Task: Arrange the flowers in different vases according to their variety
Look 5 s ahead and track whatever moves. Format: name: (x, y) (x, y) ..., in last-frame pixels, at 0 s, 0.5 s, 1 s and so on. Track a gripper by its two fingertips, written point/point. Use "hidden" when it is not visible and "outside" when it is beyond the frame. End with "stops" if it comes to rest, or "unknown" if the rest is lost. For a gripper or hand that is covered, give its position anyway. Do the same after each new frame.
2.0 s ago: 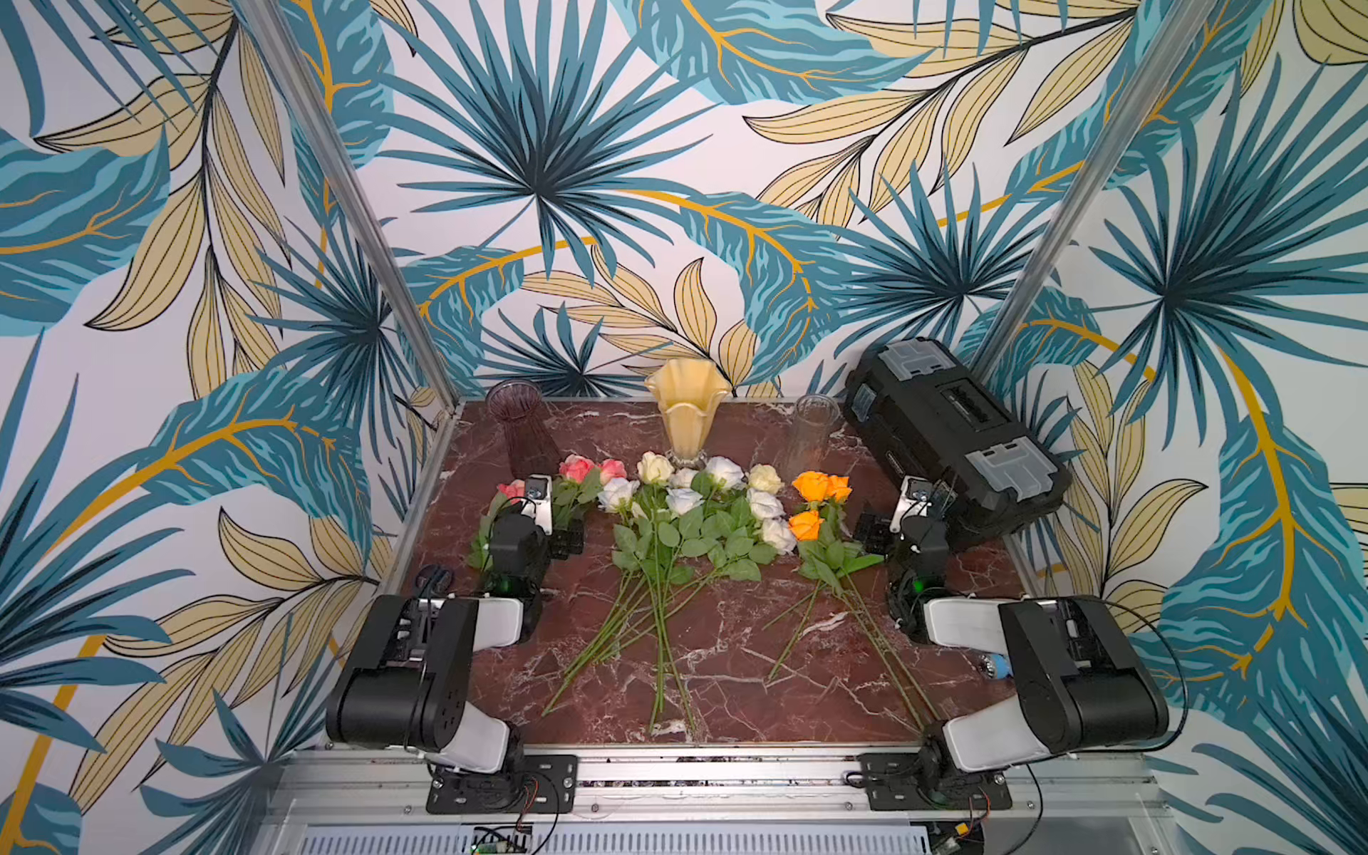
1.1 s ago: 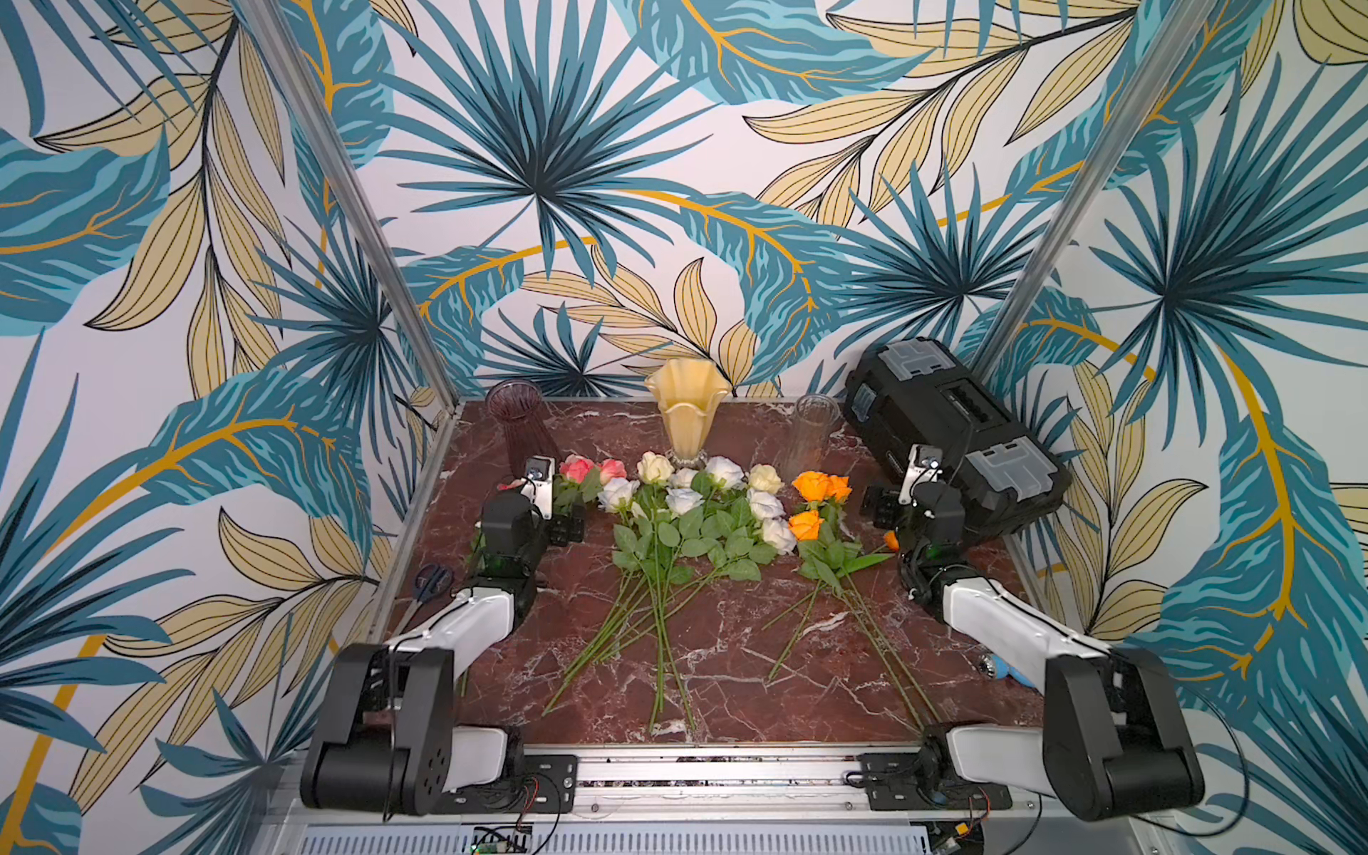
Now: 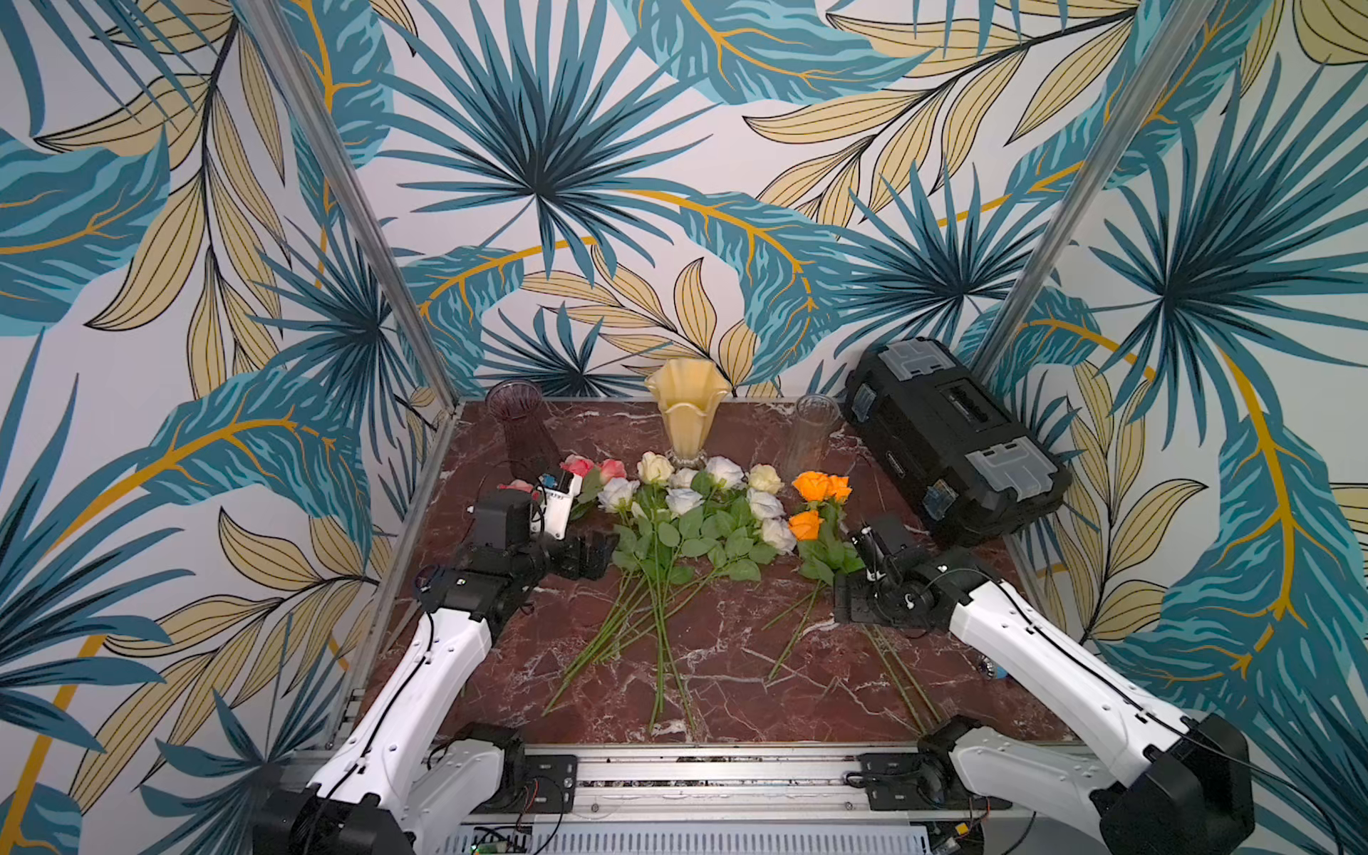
orange rose: (849, 586) (849, 586) (849, 586) (845, 589) (843, 587) (848, 561) (874, 436) (859, 289) (866, 248) (840, 316) (841, 351)
robot's right gripper: (835, 598)/(889, 601) (832, 607)/(872, 609) (826, 606)/(859, 607) (829, 613)/(854, 614) (835, 613)/(837, 613) (842, 570)/(844, 570) (868, 459)/(871, 459) (853, 320)/(856, 320) (860, 269)/(863, 269) (839, 332)/(841, 332) (823, 354)/(857, 359)

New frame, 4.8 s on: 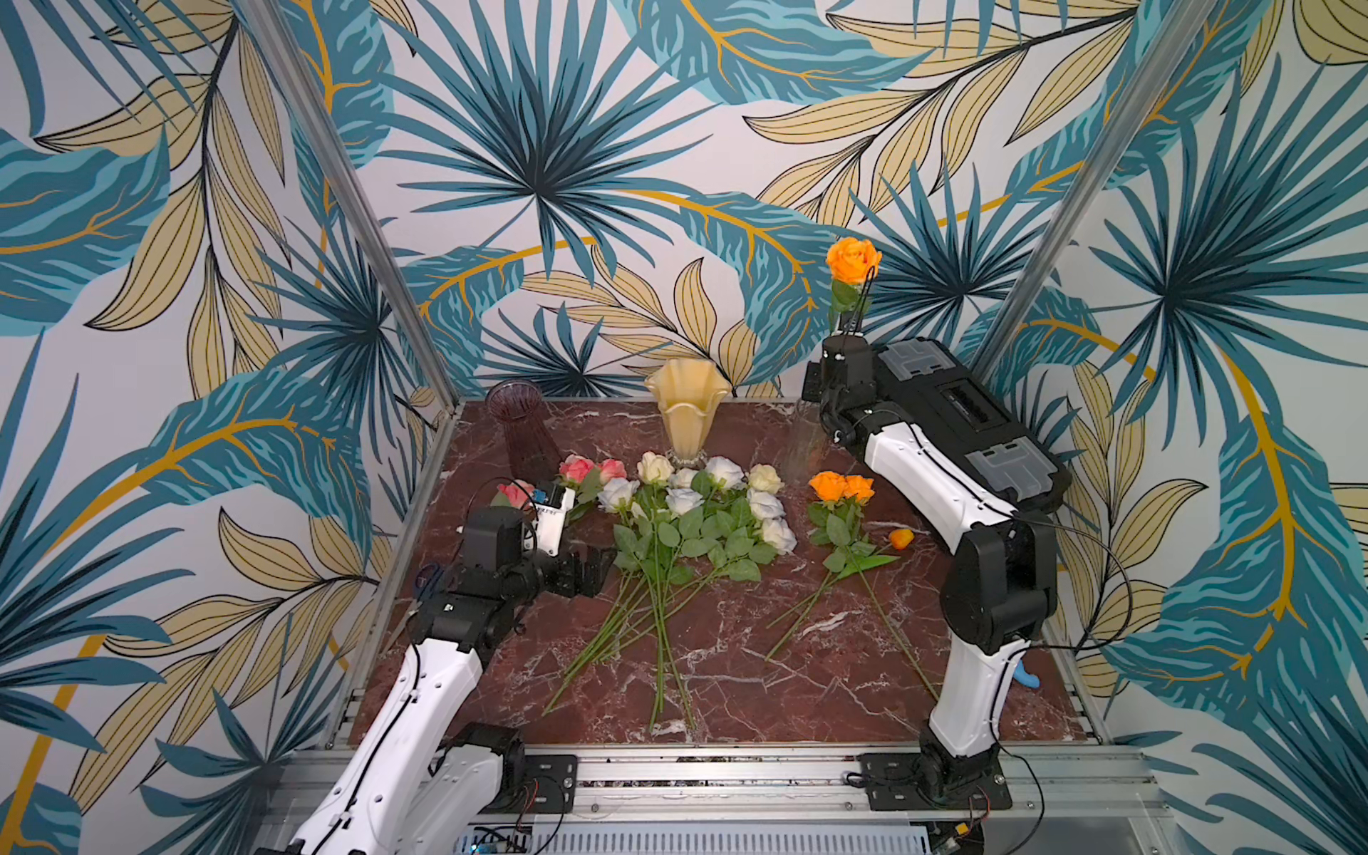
orange rose: (836, 338) (850, 372) stops
pink rose: (532, 549) (532, 549) (532, 549) (532, 549) (532, 549) (532, 549) (532, 549) (532, 549) (529, 541) (531, 481) (542, 353)
robot's left gripper: (566, 538)/(616, 551) (560, 539)/(610, 551) (540, 540)/(595, 550) (523, 523)/(578, 535) (522, 549)/(564, 559) (523, 556)/(555, 566) (526, 552)/(549, 559) (525, 550)/(547, 557) (535, 554)/(538, 555) (532, 516)/(535, 517) (548, 401)/(551, 402)
robot's right gripper: (832, 355)/(841, 356) (817, 351)/(868, 359) (814, 348)/(873, 352) (803, 392)/(860, 392) (798, 424)/(851, 429) (799, 429)/(850, 436) (795, 450)/(841, 459) stops

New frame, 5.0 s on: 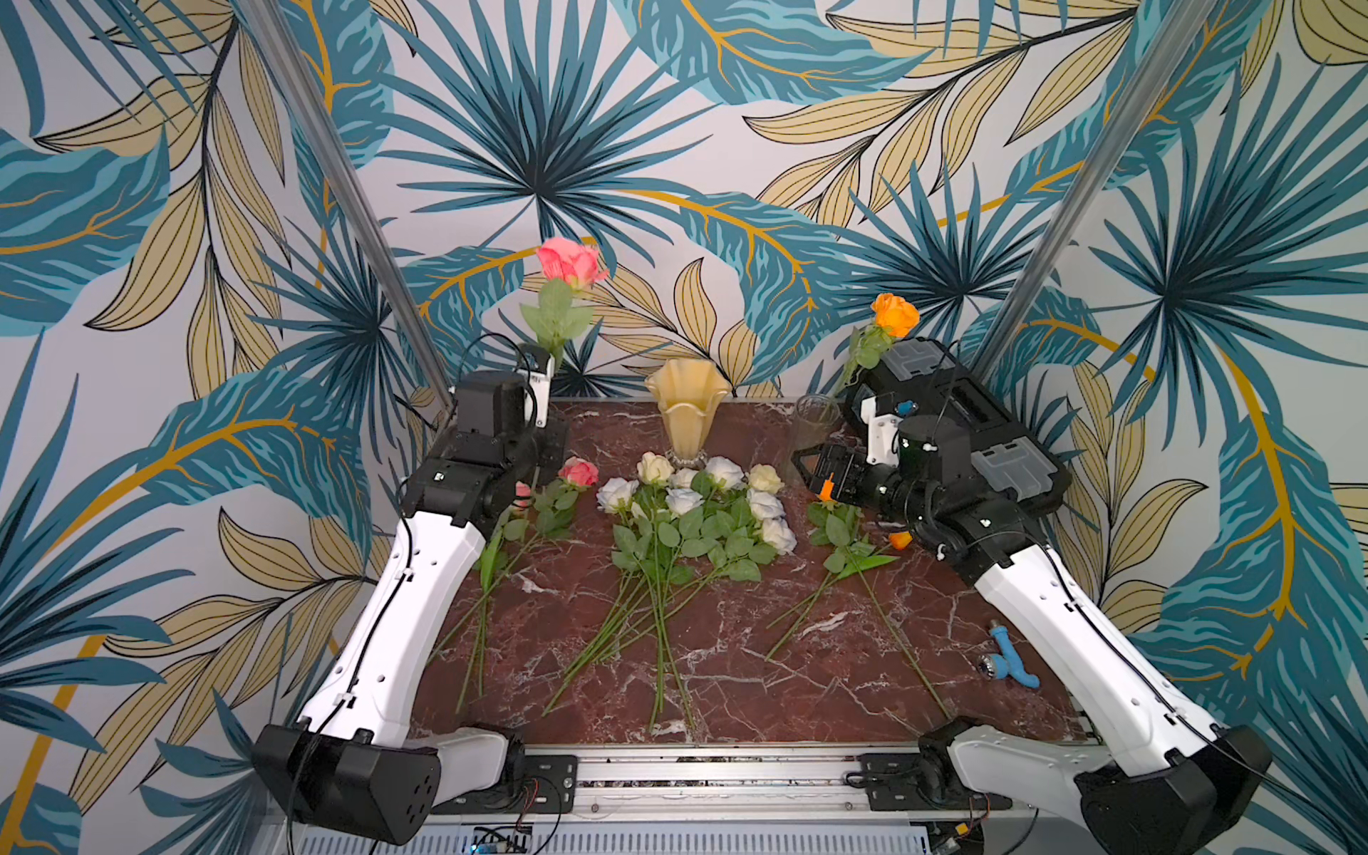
pink rose: (543, 361) (533, 231) (538, 272) (543, 326) (549, 379) stops
robot's left gripper: (546, 415)/(550, 416) (545, 294)/(549, 295) (494, 277)/(498, 278) (514, 339)/(525, 339) (484, 360)/(546, 361) (481, 373)/(551, 378) (552, 487)/(615, 496) (616, 577)/(667, 581) (633, 605)/(667, 604) (642, 611)/(663, 610) (643, 600)/(657, 599)
robot's right gripper: (793, 453)/(839, 463) (796, 457)/(840, 467) (796, 453)/(841, 463) (797, 453)/(841, 464) (792, 458)/(837, 468) (785, 465)/(830, 474) (776, 470)/(821, 478) (771, 487)/(816, 493) (778, 493)/(824, 500) stops

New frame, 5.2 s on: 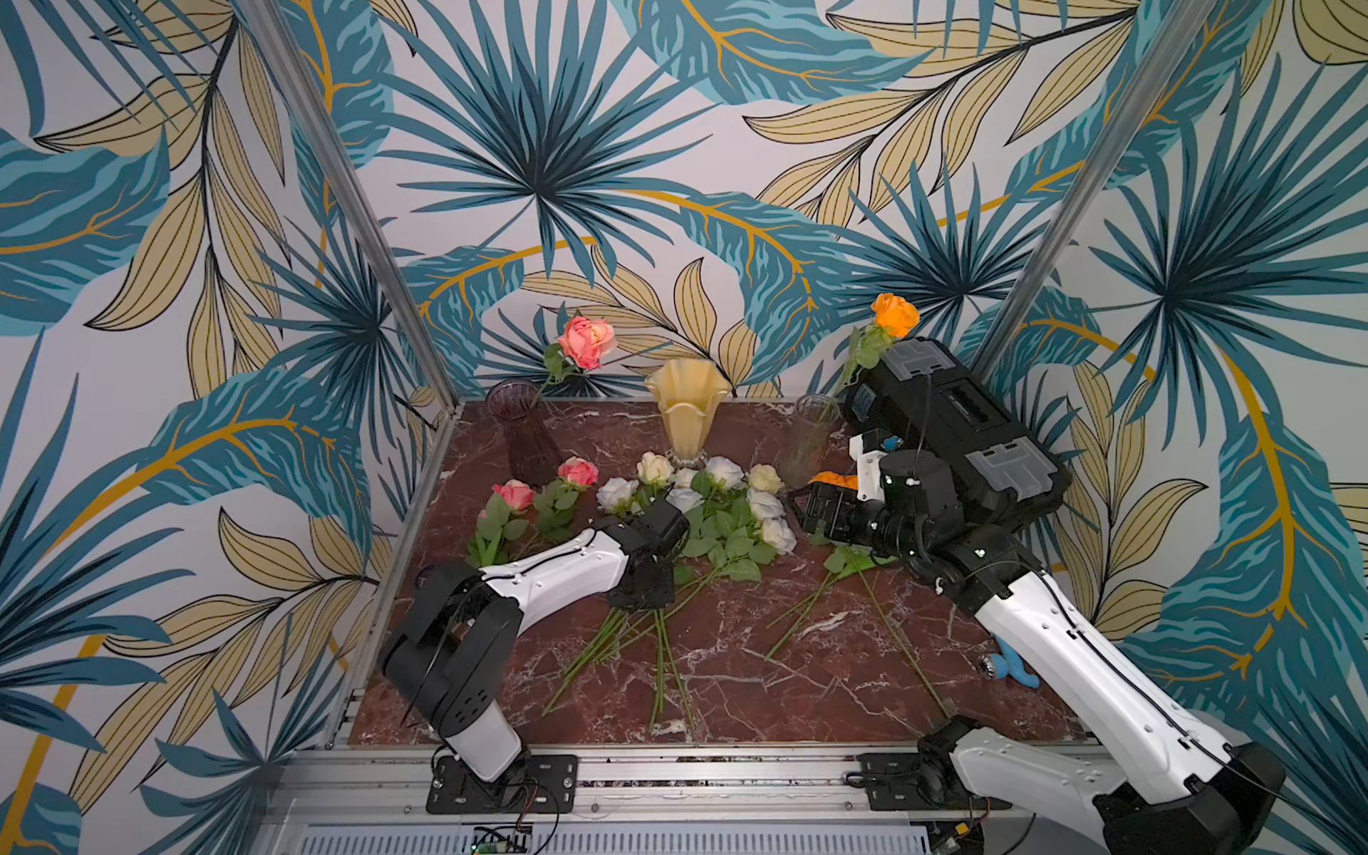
white rose: (646, 581) (646, 581) (643, 577) (630, 523) (654, 421) (680, 298) (687, 250) (681, 281) (677, 336) (663, 336) (665, 336)
robot's left gripper: (642, 601)/(657, 600) (640, 604)/(657, 603) (646, 599)/(649, 599) (634, 552)/(637, 551) (665, 469)/(668, 470) (703, 350)/(706, 351) (710, 291)/(713, 292) (696, 318)/(699, 319) (677, 348)/(713, 358) (667, 329)/(724, 348) (663, 391)/(720, 416)
robot's right gripper: (788, 494)/(835, 501) (791, 495)/(839, 502) (792, 498)/(841, 505) (788, 497)/(836, 504) (788, 496)/(836, 503) (790, 497)/(839, 504) (795, 497)/(843, 504) (796, 495)/(845, 503) (794, 486)/(844, 495) (825, 483)/(877, 499) (829, 545)/(879, 560)

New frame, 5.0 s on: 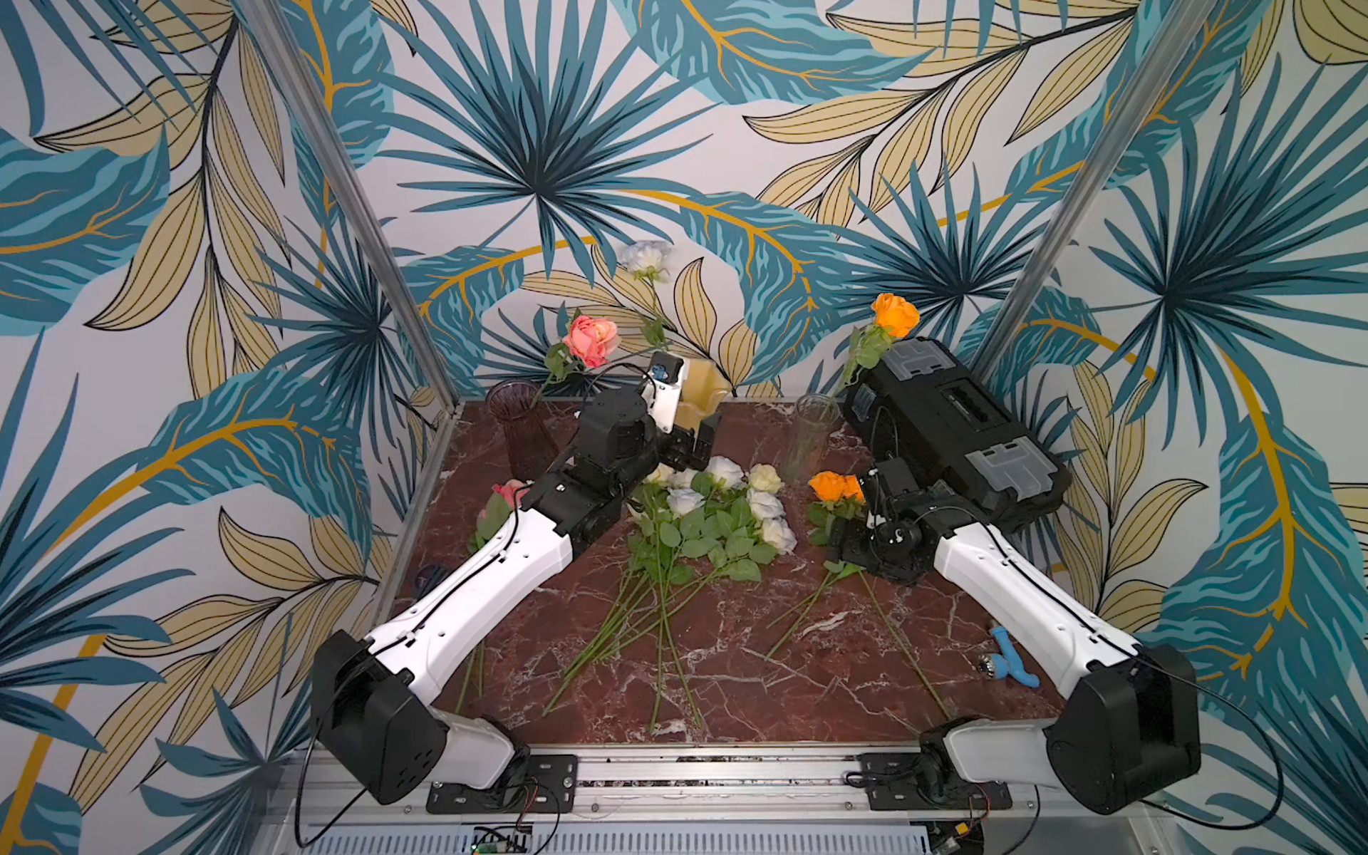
long leafy orange rose: (868, 579) (868, 579) (868, 579) (859, 582) (855, 584) (865, 584) (881, 537) (931, 382) (924, 252) (888, 215) (865, 266)
robot's left gripper: (663, 391)/(720, 416) (658, 417)/(714, 445) (659, 426)/(714, 455) (659, 426)/(714, 455) (659, 428)/(713, 457) (652, 430)/(707, 460) (647, 431)/(703, 460) (643, 445)/(698, 474) (636, 486)/(688, 515) (621, 505)/(672, 527) (613, 494)/(661, 510)
robot's right gripper: (829, 545)/(879, 560) (847, 591)/(898, 610) (852, 603)/(898, 623) (839, 600)/(877, 617) (850, 615)/(875, 623) (862, 615)/(864, 616) (866, 579)/(868, 579) (892, 472)/(894, 473) (862, 329)/(865, 330) (850, 284)/(852, 285) (832, 333)/(834, 333)

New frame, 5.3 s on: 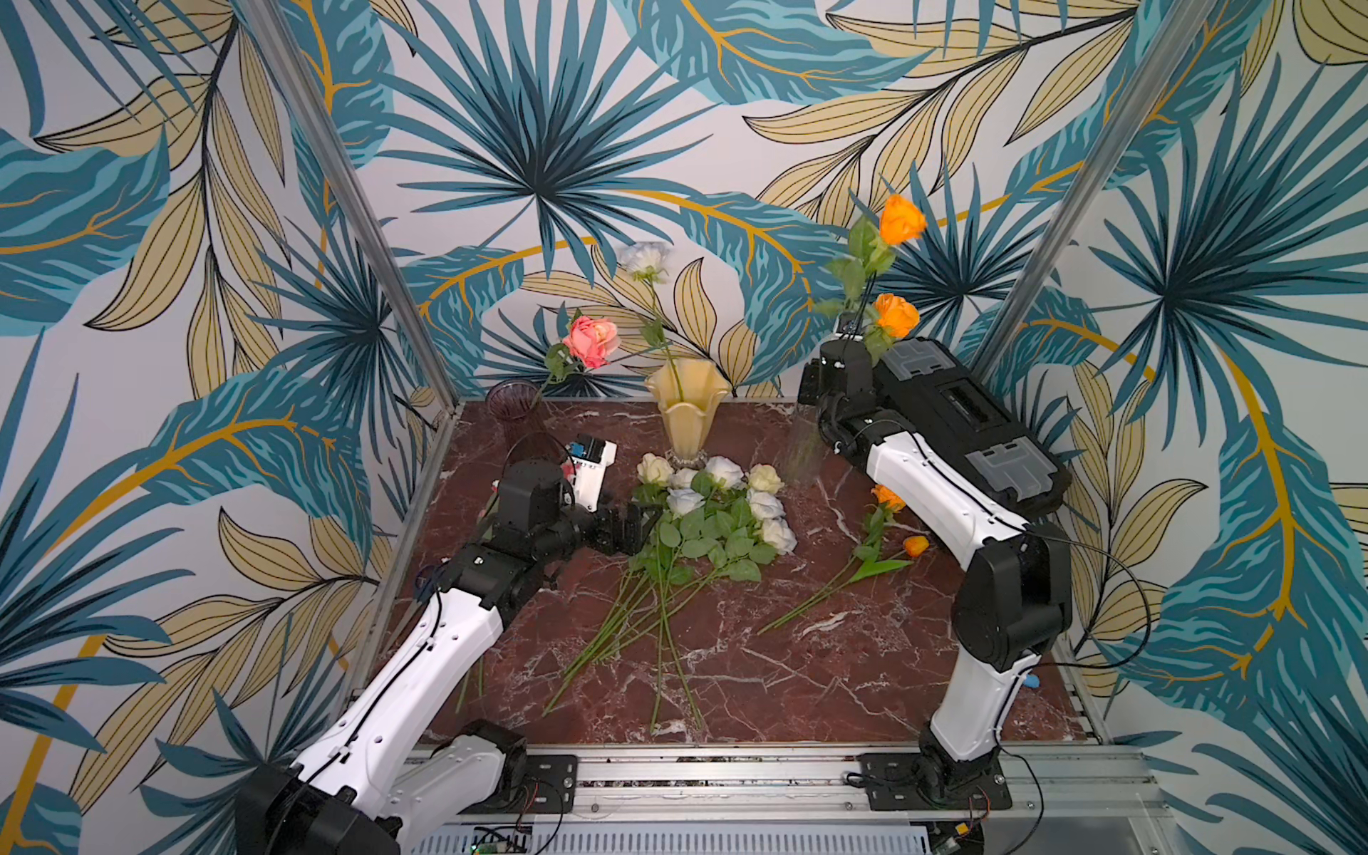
long leafy orange rose: (855, 306) (855, 335) stops
short orange rose: (851, 554) (851, 554) (851, 554) (851, 554) (851, 554) (851, 554) (851, 554) (848, 551) (840, 547) (851, 509) (876, 449)
orange tulip: (861, 575) (861, 575) (861, 575) (861, 575) (861, 575) (861, 575) (861, 575) (861, 575) (884, 592) (906, 609) (906, 609)
robot's right gripper: (822, 354)/(843, 357) (821, 342)/(868, 350) (813, 394)/(864, 399) (821, 467)/(871, 473) (799, 524)/(843, 536) (820, 534)/(854, 554) (821, 550)/(848, 567) (822, 554)/(844, 567) (832, 558)/(833, 559) (841, 537)/(843, 537) (874, 473)/(876, 474)

